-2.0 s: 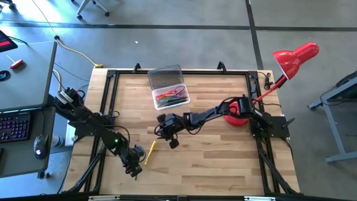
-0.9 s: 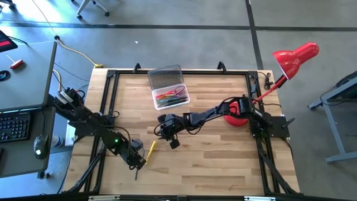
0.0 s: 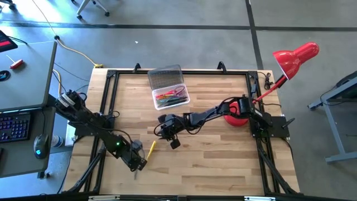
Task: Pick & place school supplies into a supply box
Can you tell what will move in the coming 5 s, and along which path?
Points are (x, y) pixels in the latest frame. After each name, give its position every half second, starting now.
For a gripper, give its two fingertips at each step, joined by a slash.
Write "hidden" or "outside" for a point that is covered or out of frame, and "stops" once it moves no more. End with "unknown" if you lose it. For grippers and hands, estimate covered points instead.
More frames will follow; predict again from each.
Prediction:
gray pen: (137, 171) (134, 170) (140, 156) (145, 144) (148, 137) (150, 132) hidden hidden hidden (149, 132) (149, 132)
robot's left gripper: (137, 161)/(139, 162) (138, 157)/(139, 158) (144, 146)/(145, 147) (150, 134)/(150, 134) (152, 126)/(152, 126) (152, 122)/(154, 123) (149, 130)/(150, 131) (149, 126)/(153, 129) (148, 125)/(153, 128) (141, 118)/(146, 121) (139, 109)/(144, 112)
robot's right gripper: (159, 139)/(158, 136) (159, 139)/(158, 136) (159, 139)/(158, 136) (159, 139)/(158, 136) (159, 142)/(158, 138) (160, 141)/(158, 138) (160, 142)/(159, 138) (160, 142)/(159, 138) (165, 141)/(163, 138) (158, 147)/(156, 144) (151, 153)/(149, 150)

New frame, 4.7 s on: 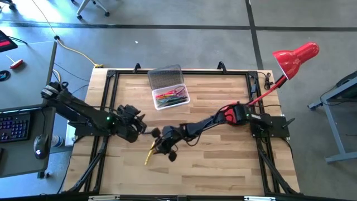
yellow pen: (150, 152) hidden hidden hidden hidden (167, 100) hidden hidden (168, 104) stops
robot's left gripper: (141, 112)/(145, 115) (139, 109)/(144, 112) (138, 108)/(143, 112) (138, 109)/(143, 113) (141, 112)/(145, 116) (144, 121)/(146, 126) (138, 121)/(140, 127) (143, 132)/(144, 138) (145, 137)/(146, 143) (148, 129)/(149, 134) (147, 129)/(148, 135)
robot's right gripper: (153, 153)/(151, 150) (153, 150)/(151, 148) (157, 148)/(156, 147) (170, 119)/(170, 118) (168, 94)/(168, 93) (169, 97)/(169, 95) (167, 105)/(167, 102) (160, 111)/(160, 107) (160, 114)/(159, 111) stops

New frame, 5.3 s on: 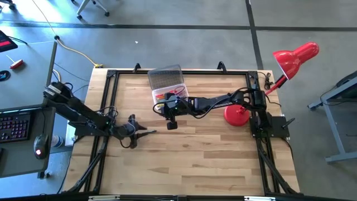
gray pen: (149, 132) (149, 132) (150, 133) (154, 132) (162, 121) (172, 102) stops
robot's left gripper: (147, 129)/(147, 135) (147, 130)/(148, 135) (149, 132)/(149, 134) (153, 133)/(153, 134) (166, 124)/(166, 125) (176, 100)/(176, 102) (173, 99)/(174, 103) (165, 83)/(167, 87) (151, 74)/(151, 75) (144, 77)/(144, 77) (147, 76)/(147, 76)
robot's right gripper: (160, 115)/(159, 111) (159, 115)/(159, 111) (159, 115)/(159, 111) (162, 131)/(161, 128) (172, 141)/(171, 138) (179, 142)/(178, 139) (182, 129)/(182, 126) (184, 111)/(184, 108) (185, 94)/(187, 91) (191, 72)/(191, 72) (184, 67)/(184, 67)

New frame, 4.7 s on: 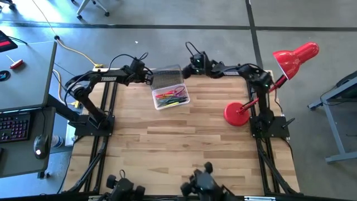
gray pen: (172, 100) (173, 101) (172, 102) (171, 105) (170, 110) stops
yellow pen: (169, 105) (169, 106) (169, 106) (167, 109) (165, 113) (165, 115) (165, 115) (164, 114) (163, 112) stops
clear plastic supply box with hinged lid: (168, 87) (169, 88) (169, 88) (169, 91) (169, 96) stops
robot's left gripper: (144, 77)/(144, 77) (148, 77)/(148, 77) (151, 76)/(151, 76) (151, 71)/(151, 71) (156, 73)/(156, 73) (162, 107)/(162, 107) (157, 119)/(157, 119) (160, 119)/(160, 119) (160, 117)/(160, 117) stops
robot's right gripper: (187, 68)/(187, 68) (183, 65)/(183, 65) (180, 69)/(180, 69) (180, 69)/(180, 69) (176, 77)/(176, 77) (180, 68)/(180, 68) (183, 70)/(183, 70) (185, 72)/(185, 72) (185, 77)/(185, 77) (181, 80)/(181, 80) (179, 89)/(179, 89)

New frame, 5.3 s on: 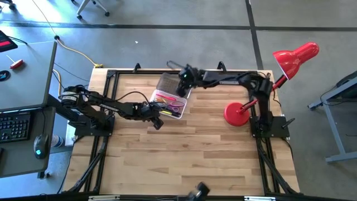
clear plastic supply box with hinged lid: (171, 96) (171, 96) (170, 95) (169, 95) (166, 97) (164, 96) (164, 95) (166, 96) (171, 99) (176, 107) (176, 108)
robot's left gripper: (159, 115)/(159, 115) (159, 113)/(159, 113) (160, 112)/(160, 112) (159, 113)/(159, 113) (159, 111)/(159, 111) (159, 111)/(159, 111) (150, 92)/(150, 92) (150, 94)/(150, 94) (159, 107)/(159, 107) (162, 116)/(162, 116) (150, 102)/(150, 103)
robot's right gripper: (181, 83)/(181, 83) (194, 79)/(194, 79) (189, 83)/(189, 83) (182, 84)/(182, 84) (175, 94)/(175, 94) (173, 106)/(173, 106) (172, 91)/(172, 91) (173, 98)/(173, 98) (187, 104)/(187, 104) (191, 113)/(191, 113) (196, 107)/(196, 107)

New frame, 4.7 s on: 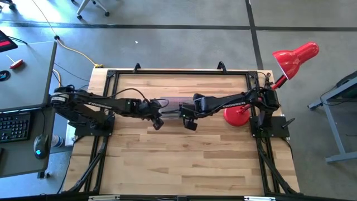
robot's left gripper: (161, 116)/(161, 116) (132, 92)/(133, 93) (135, 111)/(134, 111) (139, 110)/(139, 111) (143, 117)/(143, 117) (144, 118)/(144, 119) (144, 118)/(144, 119) (142, 116)/(141, 117) stops
robot's right gripper: (191, 112)/(191, 112) (206, 102)/(206, 102) (220, 125)/(220, 125) (226, 122)/(226, 122) (224, 116)/(224, 116) stops

